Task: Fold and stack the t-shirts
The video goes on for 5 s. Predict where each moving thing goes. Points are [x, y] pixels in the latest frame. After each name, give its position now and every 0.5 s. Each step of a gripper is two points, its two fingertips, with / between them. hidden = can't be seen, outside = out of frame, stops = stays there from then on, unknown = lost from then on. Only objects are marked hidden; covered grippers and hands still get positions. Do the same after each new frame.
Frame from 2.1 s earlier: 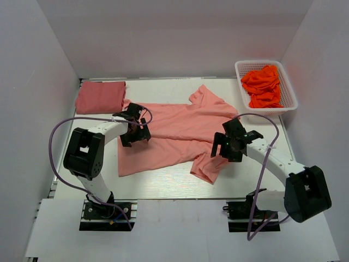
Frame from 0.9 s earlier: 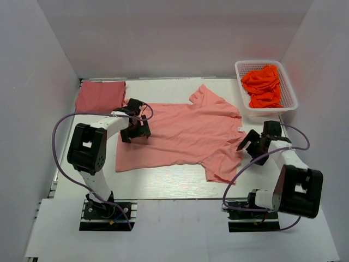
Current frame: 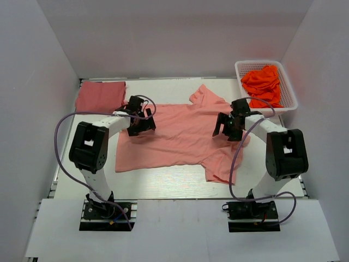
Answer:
salmon pink t-shirt: [182, 135] [189, 158] [188, 160] [188, 160] [188, 160] [188, 160] [188, 160] [188, 159] [188, 158] stops
robot's left gripper: [139, 135]/[154, 130] [142, 163]/[157, 157] [120, 131]/[135, 122] [116, 134]/[125, 128] [122, 130]/[122, 130] [122, 130]/[122, 130] [123, 130]/[123, 130] [123, 119]/[123, 119] [123, 120]/[123, 120] [123, 123]/[123, 123] [124, 120]/[124, 120]
robot's right gripper: [214, 135]/[228, 140] [222, 164]/[238, 172] [207, 97]/[223, 99] [208, 100]/[220, 100] [206, 106]/[215, 106] [205, 105]/[213, 105] [210, 106]/[210, 106] [214, 90]/[214, 90] [206, 102]/[213, 102] [206, 107]/[213, 108] [213, 104]/[213, 104]

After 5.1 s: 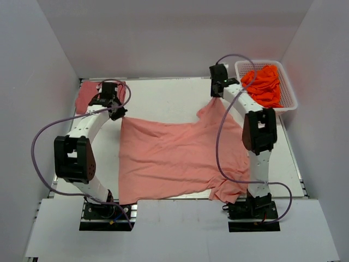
salmon pink t-shirt: [188, 155] [187, 103] [197, 103] [200, 141] [198, 166] [185, 169] [185, 169] [186, 166] [188, 132] [190, 124] [190, 124]
robot's left gripper: [122, 115]/[122, 115] [96, 79]/[96, 79] [48, 58]/[48, 58] [23, 76]/[23, 76] [106, 91]/[106, 91] [111, 107]/[126, 99] [123, 119]/[139, 113] [128, 132]/[144, 128] [133, 108]/[147, 103] [135, 98]/[150, 94] [132, 131]/[148, 128]
robot's right gripper: [218, 94]/[218, 94] [275, 47]/[275, 47] outside outside [262, 69]/[262, 69] [214, 100]/[229, 97] [216, 124]/[232, 126] [216, 138]/[231, 140] [214, 101]/[228, 103] [207, 89]/[221, 88] [211, 117]/[227, 119]

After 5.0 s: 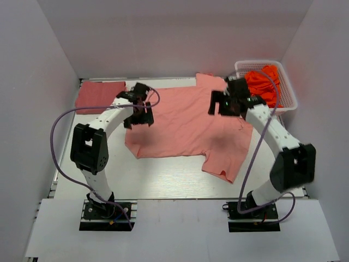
salmon pink t-shirt: [190, 124] [190, 124] [190, 124] [190, 124] [190, 125] [189, 125] [188, 119] [189, 114] [188, 112] stops
robot's left gripper: [131, 128]/[148, 125] [128, 150]/[141, 149] [134, 150]/[134, 150] [130, 152]/[130, 152] [130, 152]/[130, 152] [127, 156]/[127, 156] [130, 143]/[130, 143] [128, 128]/[128, 128] [124, 122]/[124, 122] [124, 118]/[126, 117] [117, 116]/[132, 108]
robot's right gripper: [209, 112]/[225, 113] [222, 138]/[238, 143] [225, 148]/[242, 153] [226, 173]/[242, 179] [229, 177]/[233, 179] [233, 175]/[233, 175] [227, 136]/[227, 136] [231, 112]/[231, 112] [235, 100]/[235, 100] [233, 94]/[233, 94] [222, 94]/[237, 97]

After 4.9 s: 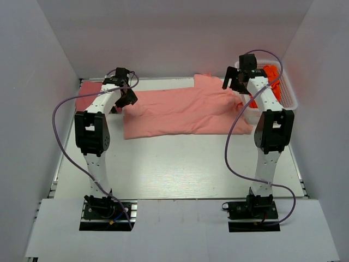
salmon pink t-shirt: [188, 110] [188, 110] [186, 115] [182, 140] [183, 145] [183, 145] [183, 145] [183, 145] [183, 146] [183, 146] [183, 151]
robot's left gripper: [117, 112]/[131, 105] [132, 128]/[146, 121] [129, 133]/[143, 126] [121, 163]/[136, 154] [114, 136]/[130, 126] [109, 130]/[122, 121] [117, 122]/[121, 120] [120, 120]/[120, 120] [120, 120]/[120, 120] [120, 124]/[120, 124] [117, 131]/[117, 131]
robot's right gripper: [224, 89]/[239, 92] [219, 114]/[234, 117] [221, 125]/[234, 130] [225, 160]/[238, 168] [227, 121]/[242, 129] [212, 97]/[227, 100] [208, 93]/[221, 94] [206, 95]/[214, 96] [208, 101]/[208, 101] [224, 103]/[224, 103] [232, 126]/[232, 126]

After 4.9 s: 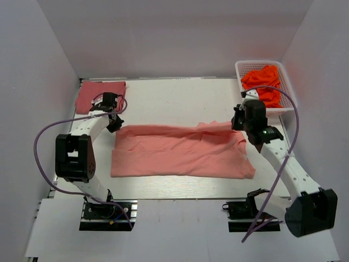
salmon pink t-shirt: [183, 151] [183, 154] [183, 155] [183, 155] [182, 155] [181, 156] [180, 156] stops
robot's left gripper: [117, 129]/[117, 129] [115, 138]/[115, 138] [101, 151]/[114, 139] [123, 138]/[136, 128] [129, 147]/[142, 138] [128, 147]/[142, 138] [124, 148]/[139, 139] stops
robot's right gripper: [233, 120]/[233, 120] [234, 141]/[234, 141] [222, 163]/[234, 167] [212, 154]/[226, 160] [208, 137]/[222, 141] [204, 136]/[217, 136] [195, 161]/[201, 160] [208, 144]/[218, 145] [207, 142]/[211, 142] [199, 150]/[199, 150] [183, 164]/[195, 168]

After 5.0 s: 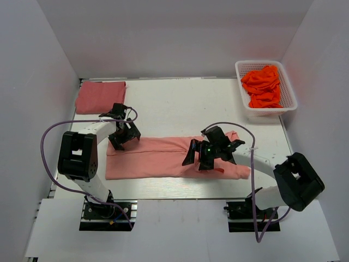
salmon pink t-shirt: [178, 157] [178, 158] [177, 159] [176, 159] [176, 159] [177, 159] [171, 148] [164, 138] [165, 138] [178, 142] [184, 143]
robot's left gripper: [123, 148]/[138, 140] [123, 148]/[138, 140] [123, 148]/[138, 140] [123, 148]/[138, 140] [121, 149]/[136, 141] [119, 168]/[136, 160] [141, 188]/[159, 184] [166, 166]/[184, 166] [136, 153]/[155, 148] [137, 158]/[156, 153] [149, 184]/[167, 184]
robot's right gripper: [183, 164]/[195, 168] [187, 157]/[201, 161] [184, 153]/[198, 155] [182, 165]/[194, 167] [195, 152]/[210, 155] [210, 165]/[227, 170] [197, 122]/[211, 126] [183, 97]/[196, 96] [161, 138]/[173, 136] [170, 157]/[182, 155] [184, 155]/[198, 152]

